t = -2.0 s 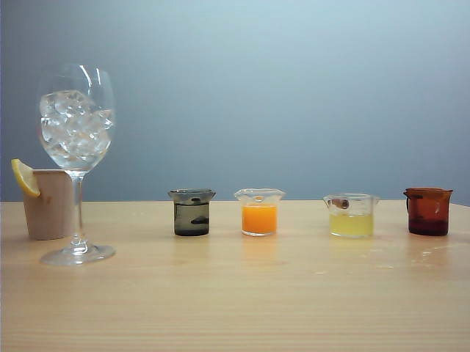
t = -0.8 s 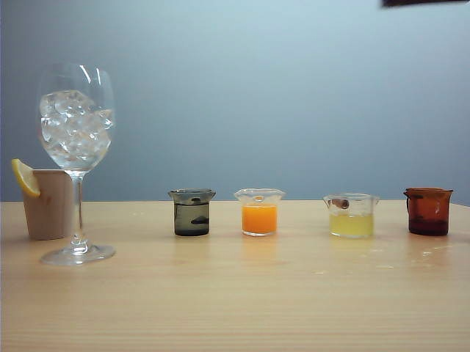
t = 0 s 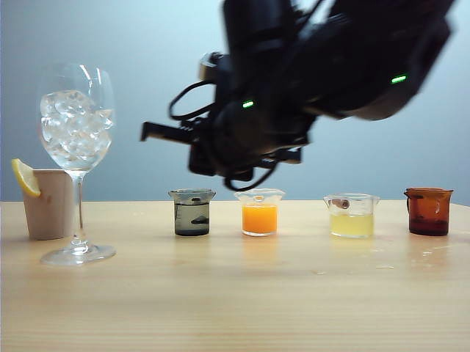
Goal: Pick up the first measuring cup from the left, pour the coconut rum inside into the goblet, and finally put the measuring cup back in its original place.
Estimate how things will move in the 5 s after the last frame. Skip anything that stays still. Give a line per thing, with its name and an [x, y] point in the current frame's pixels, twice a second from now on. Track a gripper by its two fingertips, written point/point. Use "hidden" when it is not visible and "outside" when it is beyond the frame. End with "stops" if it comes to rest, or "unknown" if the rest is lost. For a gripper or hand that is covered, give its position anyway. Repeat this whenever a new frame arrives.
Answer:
smoky gray measuring cup: [192, 212] [192, 212] [192, 212] [192, 212] [192, 212] [192, 212] [184, 208] [178, 176] [173, 127] [155, 85] [138, 55]
clear goblet with ice: [77, 160] [77, 160] [77, 160] [77, 160] [77, 160] [77, 160] [77, 160] [70, 160] [60, 160] stops
robot's right gripper: [202, 167]/[205, 167] [190, 206]/[196, 206] [160, 205]/[220, 209] [165, 211]/[222, 212] [165, 218]/[221, 219] [173, 218]/[214, 219] [172, 217]/[204, 218] [152, 175]/[185, 175] [151, 136]/[184, 137] [135, 77]/[168, 85] [114, 65]/[148, 75]

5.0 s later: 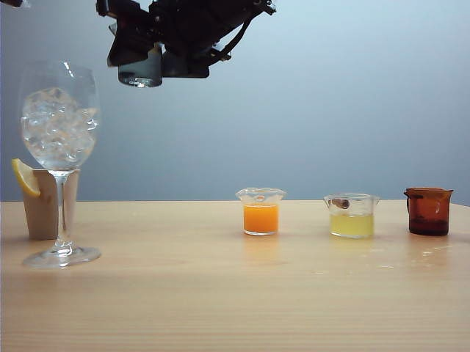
smoky gray measuring cup: [138, 56] [133, 40] [122, 39] [118, 43] [116, 44] [110, 50] [106, 46] [103, 43] [101, 39] [99, 36] [97, 36]
robot's right gripper: [114, 63]/[148, 74] [107, 41]/[141, 50] [98, 49]/[133, 55] [92, 53]/[127, 56] [91, 54]/[123, 53] [87, 63]/[116, 56] [89, 64]/[114, 49] [92, 66]/[111, 45] [92, 64]/[107, 40] [94, 65]/[106, 38] [92, 64]/[102, 35]

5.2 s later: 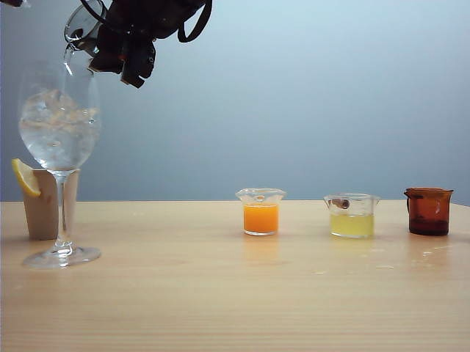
smoky gray measuring cup: [97, 36] [95, 33] [88, 15] [82, 15] [104, 24] [126, 33] [153, 49] [195, 111] [177, 159] hidden [179, 210]
robot's left gripper: [22, 5]/[22, 5] [22, 5]/[22, 5] [22, 5]/[22, 5] [22, 5]/[22, 5] [22, 5]/[22, 5] [22, 5]/[22, 5] [22, 5]/[22, 5] [22, 5]/[22, 5] [22, 5]/[22, 5] [22, 5]/[22, 5] [26, 18]/[26, 18]
robot's right gripper: [93, 64]/[101, 34] [94, 62]/[100, 30] [82, 41]/[87, 5] [84, 41]/[83, 3] [86, 42]/[81, 3] [86, 42]/[81, 3] [146, 57]/[167, 37] [176, 121]/[208, 124] [159, 167]/[193, 169] [162, 201]/[196, 201] [172, 210]/[204, 209]

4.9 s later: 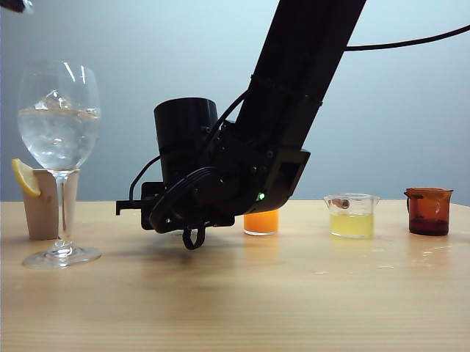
robot's left gripper: [24, 11]/[24, 11] [27, 22]/[27, 22] [27, 22]/[27, 22] [27, 22]/[27, 22] [27, 22]/[27, 22] [27, 22]/[27, 22] [27, 22]/[27, 22] [27, 22]/[27, 22] outside outside outside
robot's right gripper: [170, 211]/[202, 210] [172, 218]/[204, 216] [169, 217]/[215, 215] [160, 215]/[215, 213] [146, 214]/[204, 212] [163, 209]/[226, 206] [218, 136]/[223, 136] [242, 43]/[246, 44] outside outside [467, 159]/[469, 160]

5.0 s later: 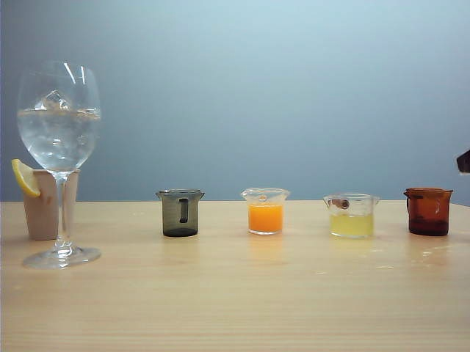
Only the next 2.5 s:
robot's right gripper: [467, 159]/[469, 160] [469, 131]/outside outside outside outside outside

